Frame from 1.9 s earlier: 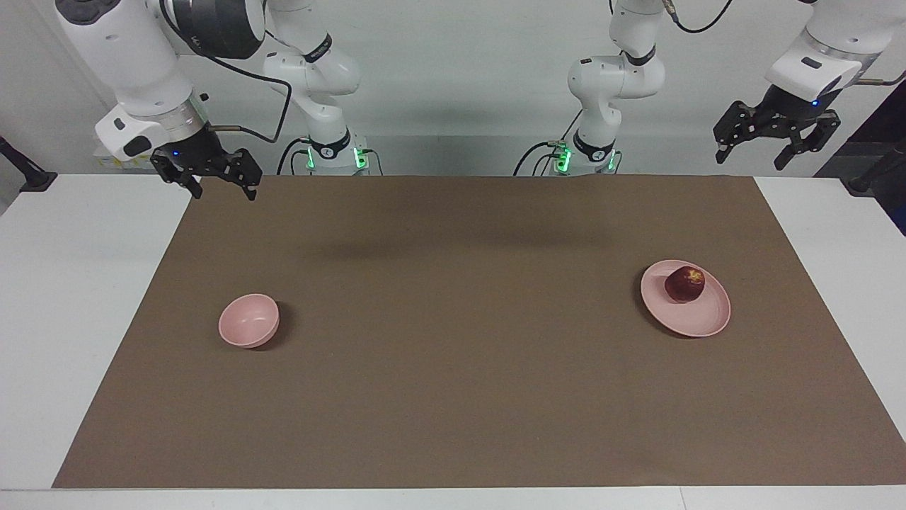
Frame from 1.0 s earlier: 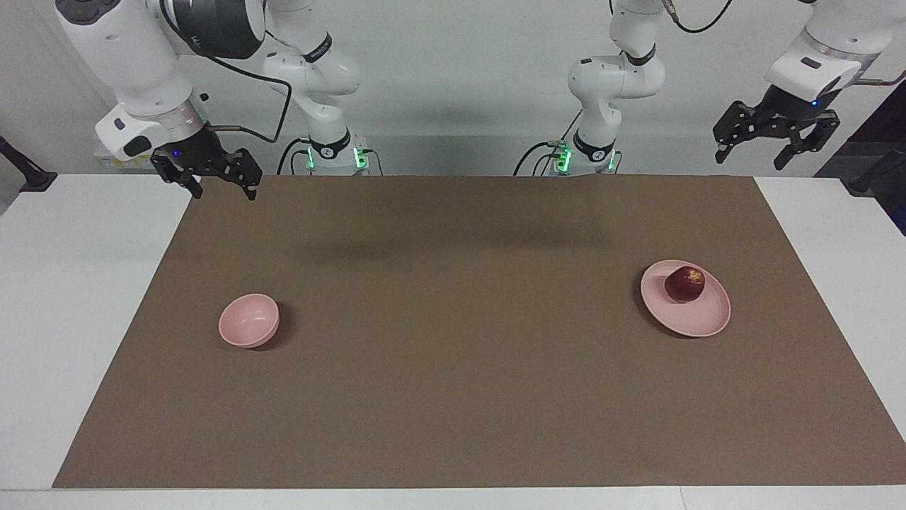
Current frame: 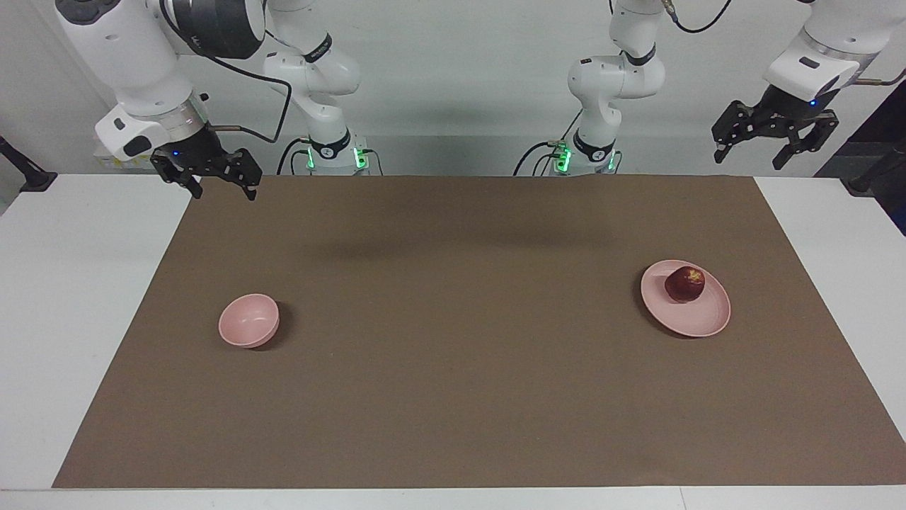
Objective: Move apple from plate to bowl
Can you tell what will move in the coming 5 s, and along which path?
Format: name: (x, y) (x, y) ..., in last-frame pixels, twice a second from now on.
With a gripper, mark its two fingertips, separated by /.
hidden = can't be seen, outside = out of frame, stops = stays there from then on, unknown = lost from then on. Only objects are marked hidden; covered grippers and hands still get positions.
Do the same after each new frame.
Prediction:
red apple: (685, 283) (685, 283) (685, 283) (685, 283) (685, 283) (685, 283) (685, 283) (687, 284) (687, 281) (650, 271) (598, 263)
robot's left gripper: (721, 160)/(776, 165) (721, 160)/(775, 165) (718, 168)/(772, 174) (723, 203)/(771, 210) (704, 241)/(748, 246) (683, 269)/(722, 273) (674, 281)/(712, 285) (673, 283)/(707, 286) (677, 285)/(708, 287) (639, 262)/(669, 269) (570, 253)/(593, 263)
robot's right gripper: (201, 195)/(251, 196) (201, 195)/(251, 196) (201, 195)/(251, 196) (201, 195)/(251, 196) (201, 195)/(251, 196) (197, 194)/(247, 196) (200, 194)/(250, 196) (208, 204)/(257, 205) (263, 241)/(306, 243) (309, 256)/(346, 265) (358, 258)/(382, 278)

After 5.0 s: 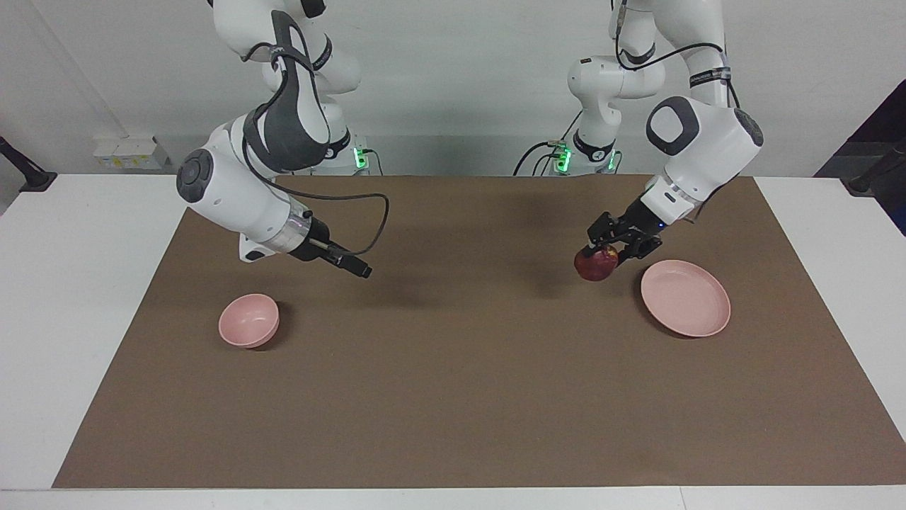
red apple: (596, 262) (550, 253) (508, 249) (510, 251) (512, 251) (514, 249) (502, 249) (494, 249) (487, 252) (453, 267) (401, 294)
robot's left gripper: (567, 252)/(589, 262) (526, 242)/(544, 254) (504, 241)/(519, 253) (508, 241)/(522, 255) (513, 244)/(528, 256) (504, 247)/(520, 259) (489, 242)/(505, 253) (490, 241)/(506, 253) (489, 239)/(512, 253) (529, 232)/(555, 246) (604, 236)/(644, 243)
robot's right gripper: (364, 259)/(387, 279) (430, 271)/(438, 302) (484, 275)/(483, 311) (491, 258)/(497, 292) (492, 246)/(502, 278) (488, 245)/(497, 278) (493, 239)/(503, 272) (496, 241)/(504, 267) (494, 244)/(501, 270) (456, 263)/(466, 287) (395, 289)/(411, 308)

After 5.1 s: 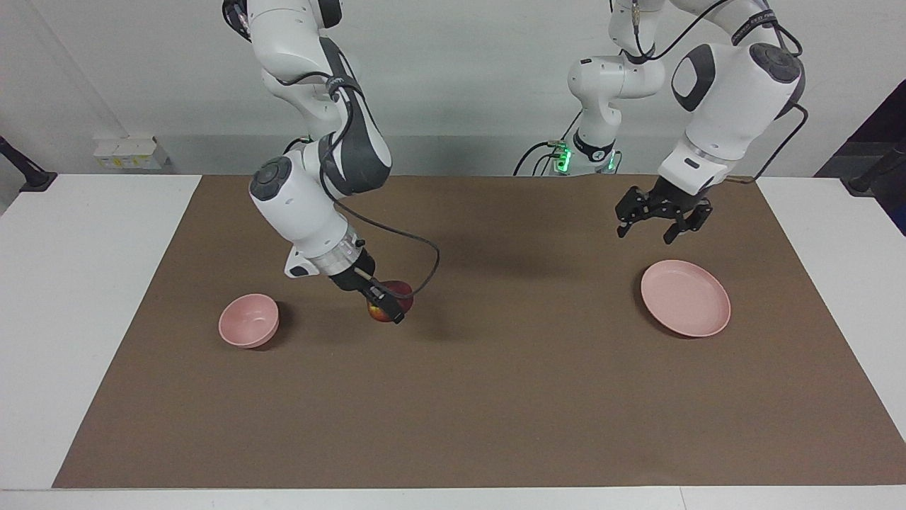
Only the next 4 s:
red apple: (389, 300) (319, 325) (258, 327) (246, 313) (253, 317) (255, 326) (260, 320) stops
robot's left gripper: (621, 235)/(664, 241) (686, 186)/(737, 193) (701, 156)/(755, 162) (707, 161)/(761, 166) stops
robot's right gripper: (381, 301)/(400, 318) (295, 331)/(326, 338) (231, 343)/(266, 344) (236, 311)/(269, 312) (241, 326)/(274, 327) (212, 309)/(254, 312) (193, 262)/(239, 263) (197, 203)/(244, 207) (193, 187)/(242, 190)

